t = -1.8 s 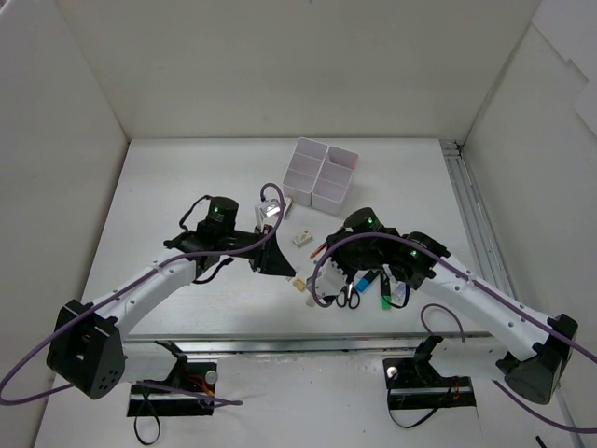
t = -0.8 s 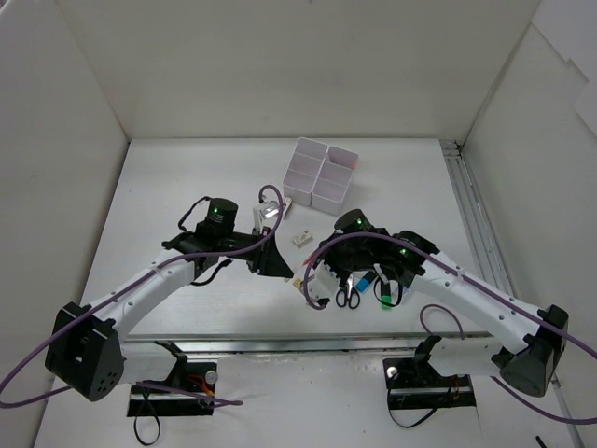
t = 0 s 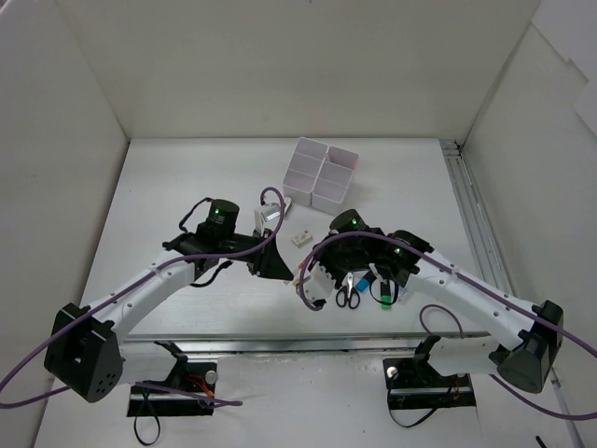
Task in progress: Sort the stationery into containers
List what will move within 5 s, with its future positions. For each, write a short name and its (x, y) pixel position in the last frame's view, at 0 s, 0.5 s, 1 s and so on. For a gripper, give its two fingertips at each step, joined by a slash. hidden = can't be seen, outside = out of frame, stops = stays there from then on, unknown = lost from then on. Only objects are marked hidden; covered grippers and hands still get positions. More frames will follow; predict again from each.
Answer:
orange pen: (316, 250) (315, 248) (315, 242) (316, 242) (316, 243) (313, 248) (309, 252) (306, 253) (302, 252) (299, 251) (285, 253)
clear pen cap: (290, 279) (289, 278) (289, 278) (289, 278) (288, 278) (288, 278) (287, 280) (286, 278) (285, 277) (282, 278) (275, 281)
robot's left gripper: (292, 277)/(293, 278) (292, 276)/(292, 277) (291, 277)/(292, 277) (290, 276)/(291, 276) (290, 275)/(291, 276) (290, 275)/(291, 276) (290, 279)/(291, 279) (289, 276)/(290, 276) (289, 275)/(289, 276) (283, 274)/(283, 274) (277, 278)/(277, 278)
robot's right gripper: (316, 252)/(315, 252) (315, 248)/(314, 248) (316, 241)/(316, 240) (319, 243)/(319, 242) (316, 246)/(316, 245) (313, 249)/(313, 249) (310, 255)/(309, 254) (308, 255)/(308, 254) (306, 252)/(305, 252) (303, 252)/(302, 251) (300, 245)/(300, 245)

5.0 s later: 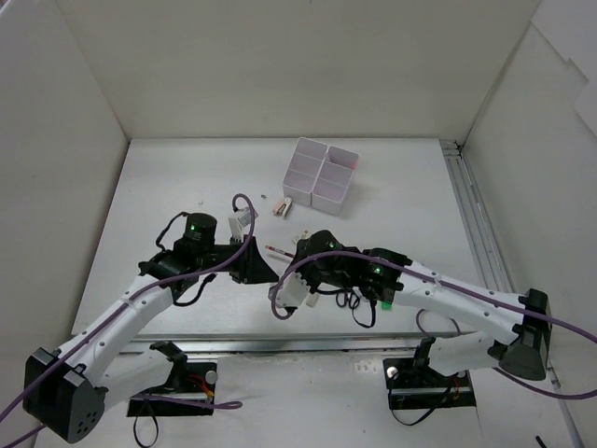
orange pen: (285, 253) (284, 248) (284, 244) (284, 244) hidden (290, 237) (292, 227) (295, 217) (312, 216) (314, 216) (308, 221)
clear pen cap: (275, 281) (257, 282) (242, 285) (238, 286) (238, 287) (250, 282) (267, 269) (281, 256) (271, 234) (265, 227) (268, 234)
robot's left gripper: (277, 278)/(277, 278) (263, 272)/(264, 272) (242, 280)/(243, 280) (239, 282)/(240, 282) (237, 282)/(238, 282) (258, 277)/(259, 277) (279, 266)/(280, 267) (282, 260)/(283, 261) (274, 238)/(274, 239) (266, 228)/(267, 228) (265, 227)/(266, 227)
robot's right gripper: (300, 244)/(300, 244) (306, 214)/(306, 214) (285, 231)/(287, 223) (281, 250)/(283, 241) (280, 246)/(280, 246) (287, 198)/(288, 198) (298, 212)/(298, 212) (296, 214)/(297, 214) (319, 213)/(320, 213) (318, 214)/(318, 214) (310, 221)/(310, 220)

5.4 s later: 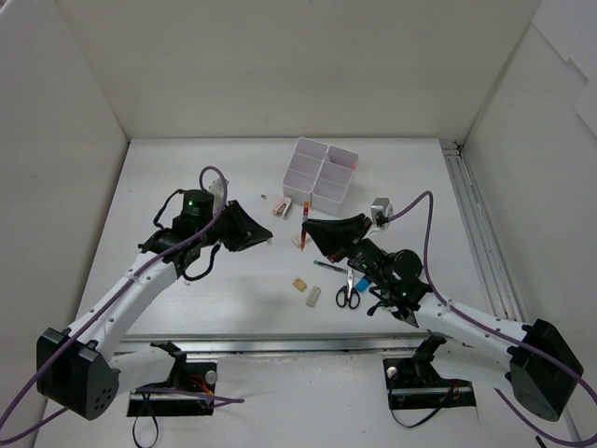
orange pen: (304, 225) (303, 220) (297, 220) (296, 220) (293, 218) (290, 217) (288, 218) (286, 220) (284, 222) (282, 224) (280, 231)
clear pen cap: (270, 239) (279, 251) (284, 250) (285, 247) (284, 246) (282, 248) (281, 247) (280, 246) (278, 246) (276, 246) (273, 253)
robot's left gripper: (270, 237)/(271, 236) (280, 245)/(280, 246) (284, 253)/(285, 254) (284, 248)/(284, 249) (282, 247)/(283, 248) (280, 253)/(280, 254) (280, 250)/(280, 251) (279, 248)/(279, 249) (277, 247)/(278, 248) (271, 245)/(272, 246) (270, 243)/(271, 244)
robot's right gripper: (308, 223)/(308, 223) (306, 219)/(307, 219) (301, 215)/(302, 215) (301, 216)/(301, 216) (297, 215)/(297, 215) (294, 212)/(294, 212) (292, 214)/(292, 214) (290, 215)/(291, 215) (286, 219)/(287, 219) (281, 222)/(281, 222) (287, 227)/(287, 227)

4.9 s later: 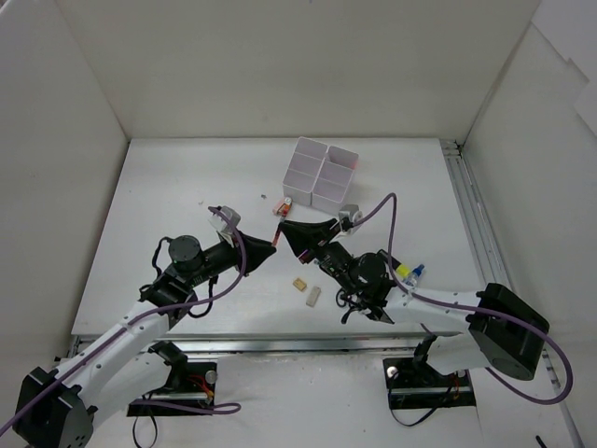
orange pen: (281, 225) (271, 261) (288, 245) (320, 193) (340, 156) hidden (355, 156) (355, 150) (354, 150) hidden hidden
clear pen cap: (274, 245) (269, 285) (286, 268) hidden hidden hidden (378, 144) (377, 137) (376, 137) hidden hidden
robot's left gripper: (271, 244)/(272, 245) (269, 217)/(269, 217) (258, 204)/(262, 208) (227, 215)/(256, 224) (218, 230)/(249, 234) (209, 234)/(240, 236) stops
robot's right gripper: (284, 226)/(284, 226) (273, 255)/(274, 255) (285, 251)/(285, 250) (337, 178)/(338, 177) (340, 151)/(341, 150) (341, 175)/(341, 175) (356, 161)/(355, 160) (358, 153)/(357, 153) (350, 156)/(350, 155) (350, 158)/(347, 154) (341, 161)/(335, 151)

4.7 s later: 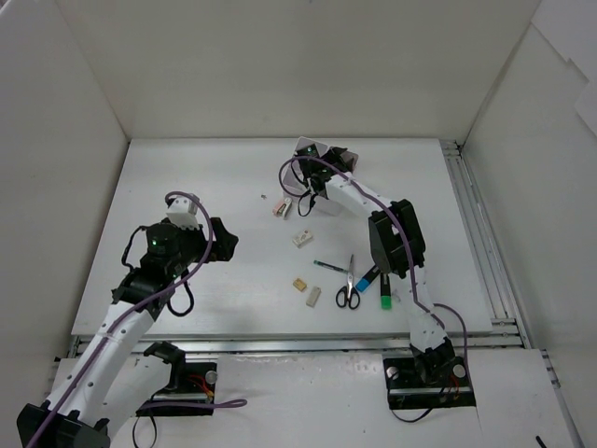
dark green pen: (331, 266) (331, 266) (331, 266) (331, 266) (331, 266) (331, 266) hidden hidden hidden (322, 234) (324, 221)
robot's left gripper: (205, 236)/(235, 237) (209, 235)/(238, 238) (221, 234)/(248, 240) (305, 227)/(319, 255) (322, 248)/(329, 272) (328, 263)/(330, 273) (320, 268)/(320, 268) (308, 251)/(308, 251) (308, 237)/(309, 237) (316, 239)/(316, 240) (306, 226)/(323, 249)
robot's right gripper: (350, 159)/(346, 153) (334, 154)/(328, 142) (356, 173)/(390, 153) (397, 216)/(432, 225) (406, 228)/(441, 239) (413, 230)/(448, 242) (410, 234)/(444, 244) (399, 234)/(433, 243) (353, 224)/(375, 233) (324, 218)/(341, 222) (329, 207)/(330, 207)

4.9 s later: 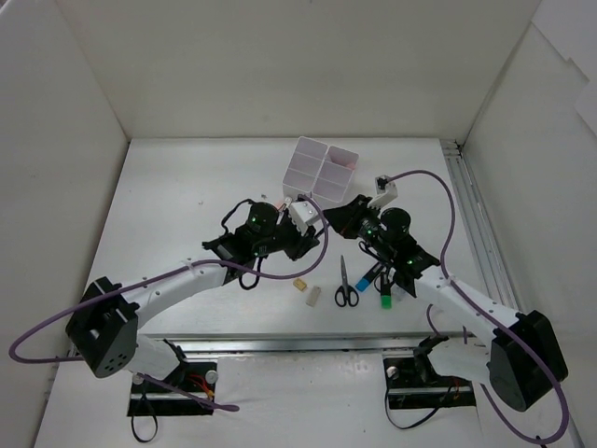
dark green pen: (320, 232) (348, 162) hidden hidden hidden hidden hidden hidden hidden hidden hidden
robot's left gripper: (316, 237)/(318, 242) (244, 219)/(271, 237) (223, 229)/(252, 241) (224, 237)/(253, 247) (229, 244)/(257, 251) (232, 249)/(259, 257) (234, 253)/(260, 261) (235, 252)/(261, 261) (237, 247)/(263, 255) (238, 242)/(264, 250) (255, 228)/(277, 239)
robot's right gripper: (327, 213)/(328, 213) (355, 139)/(356, 139) (348, 133)/(349, 133) (339, 144)/(358, 142) (365, 185)/(399, 188) (386, 252)/(418, 255) (396, 268)/(427, 276) (377, 260)/(406, 257) (387, 264)/(410, 255) (397, 264)/(402, 262) (368, 235)/(372, 231)

